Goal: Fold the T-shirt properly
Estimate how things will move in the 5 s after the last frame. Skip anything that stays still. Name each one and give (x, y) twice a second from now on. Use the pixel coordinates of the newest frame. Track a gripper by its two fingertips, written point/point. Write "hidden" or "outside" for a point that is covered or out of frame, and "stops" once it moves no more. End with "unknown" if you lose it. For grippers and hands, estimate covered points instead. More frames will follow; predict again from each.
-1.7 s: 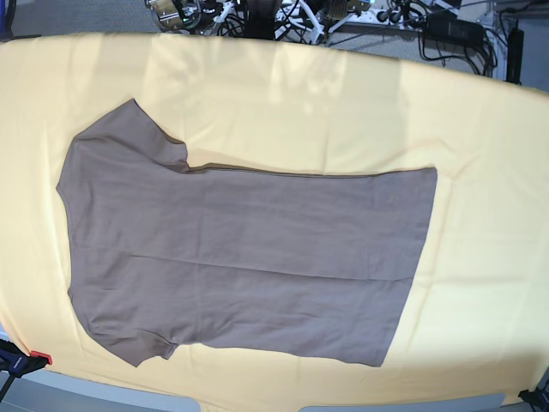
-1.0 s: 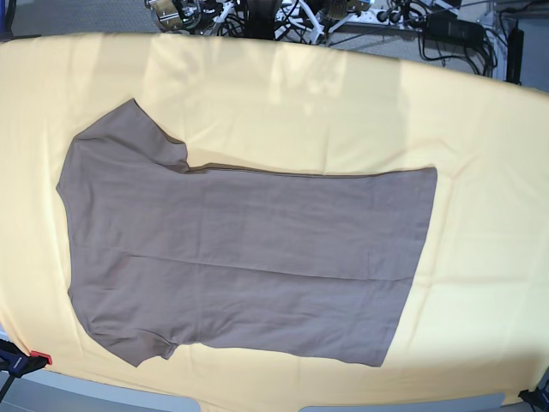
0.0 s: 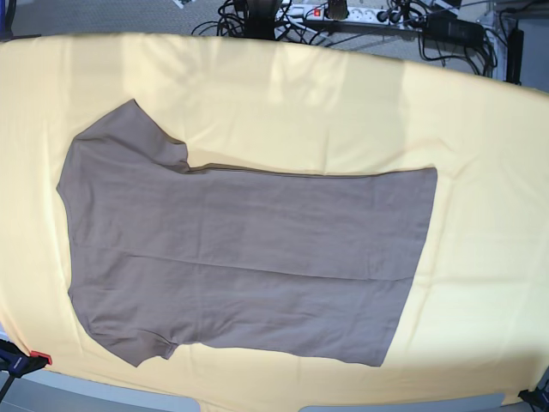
grey-brown T-shirt: (233, 249) (233, 249) (233, 249) (233, 249) (233, 249) (233, 249) (232, 250) (232, 248) (231, 232) (231, 185) (230, 174)
robot's left gripper: outside outside (395, 40)/(395, 40) (415, 123)/(415, 122) (446, 180)/(437, 158) (410, 212)/(405, 190) (401, 204)/(400, 201) (405, 218)/(405, 215) (410, 184)/(410, 181) (418, 116)/(418, 113) (413, 105)/(414, 102)
robot's right gripper: outside outside (116, 11)/(115, 12) (114, 107)/(112, 108) (126, 110)/(104, 128) (120, 112)/(99, 131) (104, 134)/(84, 151) (93, 149)/(91, 151) (76, 141)/(74, 143) (69, 87)/(68, 89) (63, 81)/(61, 82)

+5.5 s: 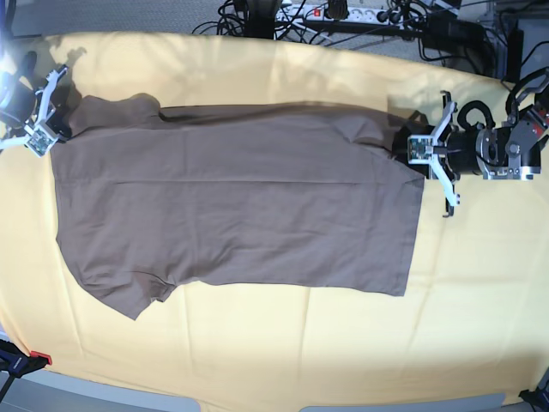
grey-brown T-shirt: (229, 199) (229, 207) (228, 209) (229, 209) (230, 209) (230, 209) (230, 210) (229, 210) (228, 210) (229, 189) (231, 168)
robot's left gripper: (395, 168)/(395, 164) (406, 183)/(405, 180) (408, 194)/(408, 191) (416, 190)/(414, 162) (420, 159)/(421, 130) (407, 154)/(409, 126) (411, 150)/(411, 147) (408, 173)/(408, 140) (407, 168)/(407, 166) (419, 152)/(419, 150) (423, 108)/(423, 106)
robot's right gripper: (67, 135)/(66, 137) (70, 159)/(68, 161) (70, 158)/(69, 160) (81, 157)/(63, 177) (79, 121)/(62, 143) (77, 129)/(69, 139) (73, 133)/(72, 135) (83, 125)/(70, 141) (71, 139)/(69, 141) (69, 122)/(67, 124) (73, 73)/(72, 75)

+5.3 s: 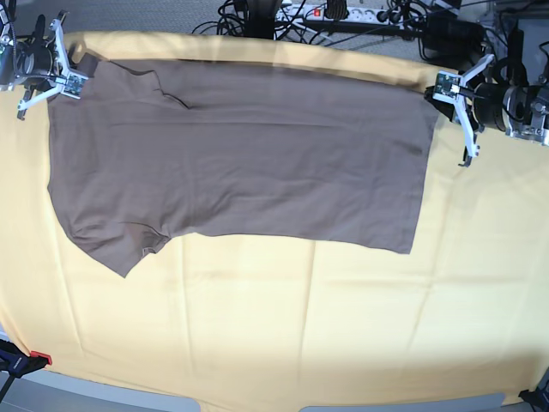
grey-brown T-shirt: (232, 155) (232, 139) (232, 138) (232, 138) (232, 138) (232, 138) (232, 138) (232, 138) (232, 142) (235, 163) (235, 178)
robot's left gripper: (424, 105)/(425, 103) (427, 86)/(428, 83) (437, 157)/(437, 122) (472, 238)/(456, 220) (423, 225)/(408, 213) (383, 217)/(381, 215) (386, 222)/(385, 221) (385, 222)/(384, 221) (387, 227)/(387, 226) (394, 259)/(393, 258) (384, 272)/(383, 271)
robot's right gripper: (70, 64)/(68, 67) (68, 54)/(67, 57) (62, 74)/(50, 100) (36, 127)/(14, 156) (43, 126)/(20, 153) (45, 164)/(17, 183) (53, 232)/(31, 235) (82, 242)/(66, 235) (80, 233)/(78, 232) (72, 274)/(70, 273) (70, 282)/(69, 281)

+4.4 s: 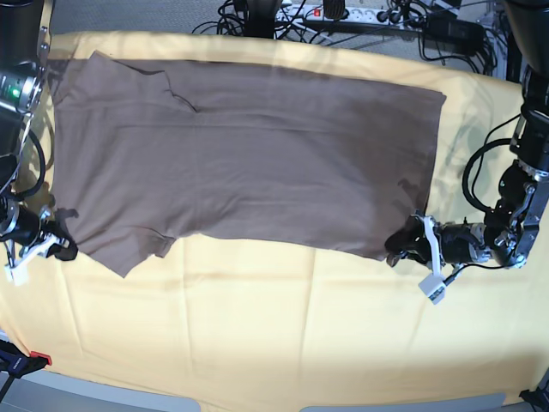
grey-brown T-shirt: (235, 160) (235, 175) (235, 178) (235, 159) (233, 147) (230, 139) stops
robot's left gripper: (393, 255)/(392, 254) (389, 273)/(388, 271) (378, 250)/(377, 249) (400, 224)/(399, 223) (406, 192)/(405, 191) (416, 172)/(416, 170) (412, 134)/(412, 133) (416, 140)/(410, 125) (419, 153)/(411, 135) stops
robot's right gripper: (74, 260)/(72, 260) (67, 284)/(65, 283) (92, 242)/(91, 242) (72, 216)/(71, 217) (68, 207)/(66, 208) (66, 190)/(64, 191) (67, 184)/(65, 185) (66, 176)/(64, 177) (64, 179)/(49, 185) (96, 192)/(81, 198) (107, 188)/(106, 189)

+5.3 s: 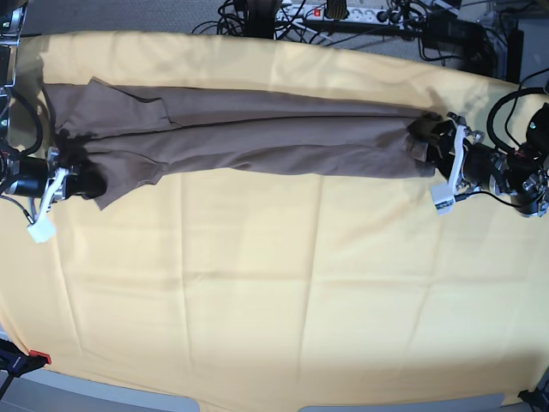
robot's left gripper: (419, 153)/(411, 135) (419, 153)/(411, 136) (420, 156)/(412, 139) (448, 226)/(438, 209) (492, 215)/(479, 206) (468, 153)/(455, 148) (438, 151)/(425, 148) (425, 148)/(412, 146) (391, 151)/(389, 151) (408, 161)/(406, 160) (418, 163)/(416, 162)
robot's right gripper: (106, 187)/(105, 188) (115, 135)/(114, 136) (93, 115)/(92, 116) (83, 125)/(72, 139) (103, 144)/(102, 145) (106, 137)/(105, 137) stops

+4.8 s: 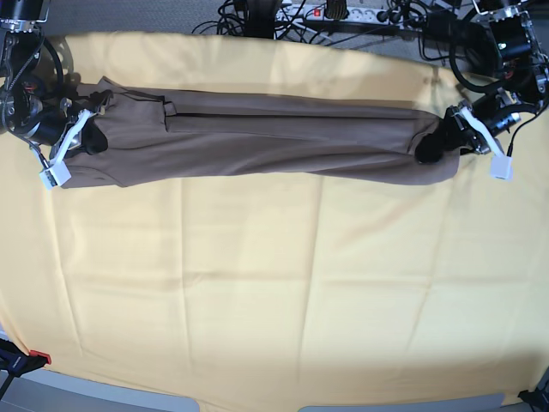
grey-brown T-shirt: (248, 136) (225, 137) (184, 139) (180, 138) (180, 138) (180, 138) (180, 138) (168, 139) (169, 140) (203, 141) (217, 142)
robot's left gripper: (427, 162)/(425, 162) (372, 157)/(371, 156) (257, 175)/(255, 173) (238, 174)/(221, 155) (244, 169)/(244, 169) (351, 185)/(351, 185) (406, 190)/(406, 190) stops
robot's right gripper: (109, 137)/(108, 138) (109, 137)/(108, 137) (109, 136)/(108, 137) (109, 136)/(108, 137) (113, 161)/(95, 171) (50, 159)/(31, 163) (77, 130)/(65, 129) (83, 137)/(82, 137) (80, 152)/(78, 153) (229, 141)/(226, 144) (298, 107)/(275, 143)

